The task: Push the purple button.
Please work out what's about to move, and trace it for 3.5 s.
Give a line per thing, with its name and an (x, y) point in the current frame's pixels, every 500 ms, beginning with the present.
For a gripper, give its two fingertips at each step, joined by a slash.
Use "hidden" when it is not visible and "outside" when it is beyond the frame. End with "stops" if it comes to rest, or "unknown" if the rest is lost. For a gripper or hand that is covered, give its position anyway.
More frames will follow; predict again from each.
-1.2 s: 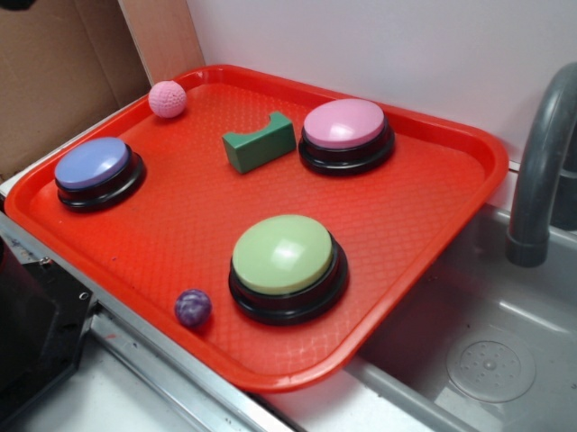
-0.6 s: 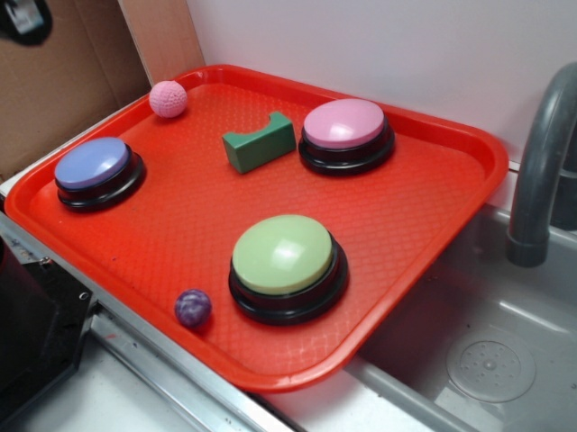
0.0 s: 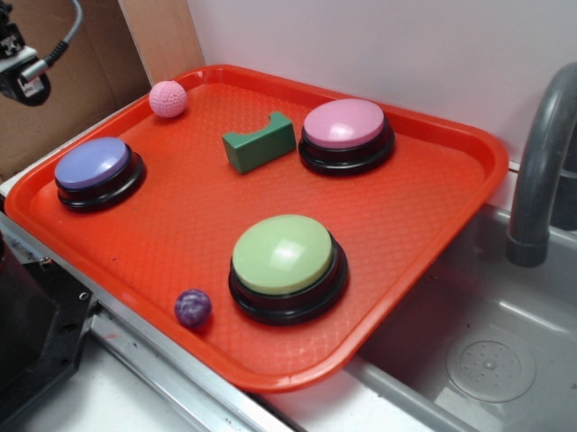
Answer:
purple button with black base: (100, 175) (100, 175) (100, 175) (101, 175) (91, 181) (86, 185) stops
robot's right gripper: outside/(39, 99) (1, 77)/(38, 98) (38, 95)/(73, 115) (81, 131)/(119, 151) (99, 151)/(137, 168) (79, 109)/(117, 129) (72, 112)/(116, 131) (58, 92)/(100, 112)

